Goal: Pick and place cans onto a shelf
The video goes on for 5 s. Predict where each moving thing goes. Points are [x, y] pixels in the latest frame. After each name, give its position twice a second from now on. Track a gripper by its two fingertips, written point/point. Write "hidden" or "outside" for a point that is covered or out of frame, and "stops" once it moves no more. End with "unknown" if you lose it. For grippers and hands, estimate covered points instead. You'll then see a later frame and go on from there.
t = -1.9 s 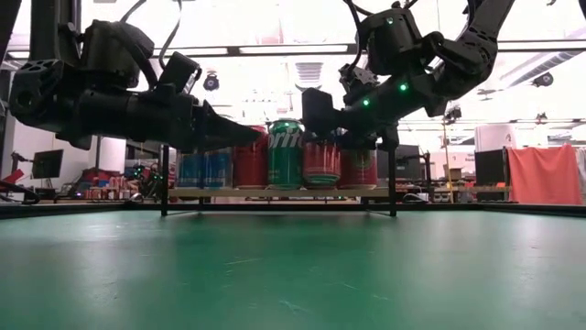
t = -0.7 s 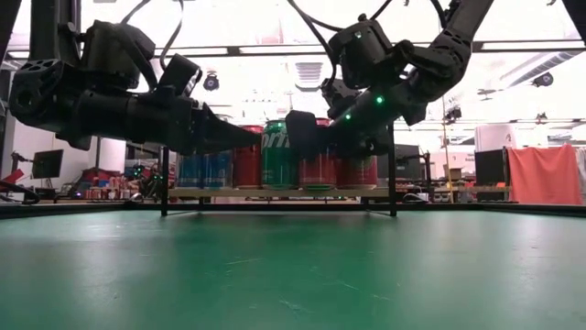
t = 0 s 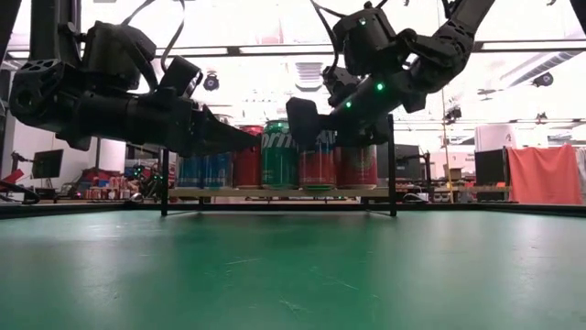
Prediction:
robot's left gripper: [253, 141]/[255, 140] [253, 137]/[256, 135] [254, 133]/[257, 131] stops
robot's right gripper: [298, 142]/[329, 144] [296, 104]/[326, 110] [297, 63]/[312, 79] [308, 104]/[309, 105] [320, 119]/[320, 119] [322, 120]/[322, 120] [324, 119]/[324, 119] [330, 123]/[330, 123] [328, 115]/[328, 115] [322, 106]/[322, 106] [324, 127]/[324, 127]

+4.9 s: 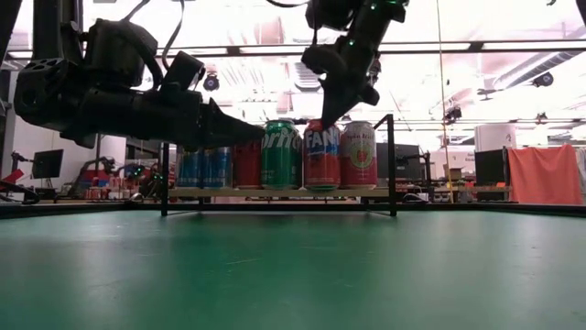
robot's left gripper: [256, 134]/[260, 132] [256, 134]/[260, 132] [256, 133]/[260, 132] [256, 133]/[260, 132] [256, 133]/[260, 132] [256, 134]/[260, 132] [256, 135]/[260, 134] [256, 134]/[260, 134] [256, 131]/[261, 129] [256, 114]/[261, 109] [239, 60]/[241, 48]
robot's right gripper: [325, 126]/[325, 126] [320, 124]/[320, 124] [278, 106]/[278, 106] [283, 117]/[283, 117] [288, 120]/[288, 120] [276, 113]/[276, 113] [281, 122]/[281, 122] [283, 120]/[283, 120] [294, 100]/[294, 100] [329, 104]/[329, 104] [320, 99]/[320, 99]

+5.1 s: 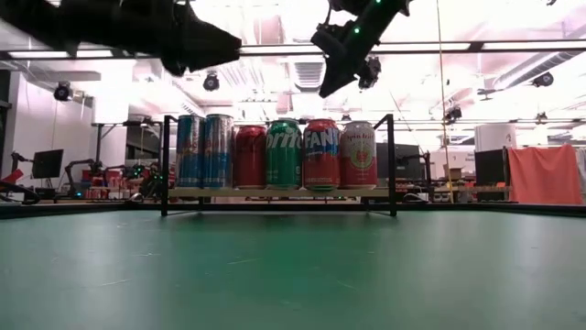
robot's left gripper: [237, 55]/[239, 44] [241, 61]/[241, 60] [261, 112]/[261, 112] [254, 122]/[254, 122] [255, 124]/[255, 124] [253, 123]/[253, 123] [254, 125]/[254, 125] [255, 118]/[255, 118] stops
robot's right gripper: [320, 96]/[320, 96] [331, 82]/[331, 82] [348, 61]/[348, 62] [354, 74]/[354, 74] stops

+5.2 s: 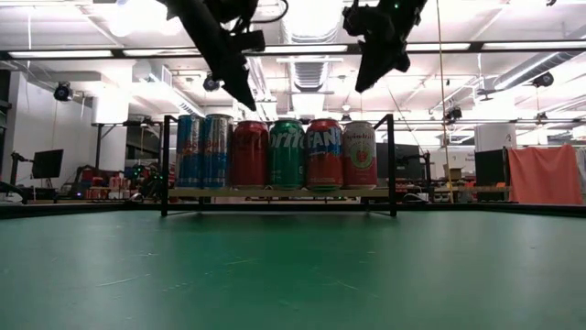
robot's left gripper: [253, 111]/[253, 111] [254, 82]/[254, 82] [252, 79]/[252, 79] [252, 79]/[252, 79] [255, 73]/[255, 73] [239, 68]/[239, 68] [157, 101]/[157, 101] [164, 114]/[164, 114] [165, 126]/[165, 126] [166, 126]/[166, 126] [165, 89]/[165, 89]
robot's right gripper: [357, 89]/[357, 90] [334, 117]/[334, 117] [322, 130]/[322, 130] [331, 110]/[331, 111] [352, 115]/[352, 115] [352, 103]/[352, 103] [348, 74]/[348, 74] [346, 78]/[346, 78] [346, 78]/[346, 78] [346, 78]/[346, 78] [337, 48]/[337, 48]

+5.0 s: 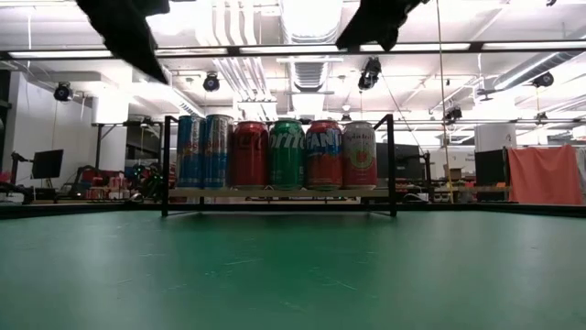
robot's left gripper: [165, 89]/[165, 89] [148, 41]/[148, 41] [129, 29]/[129, 29] [133, 48]/[133, 48] [138, 72]/[138, 72] [145, 87]/[145, 87] [147, 97]/[147, 97] [148, 103]/[148, 103] stops
robot's right gripper: [337, 48]/[337, 48] [376, 38]/[376, 38] [413, 37]/[413, 37] [453, 23]/[453, 23] [471, 47]/[471, 47] [466, 92]/[466, 92] stops

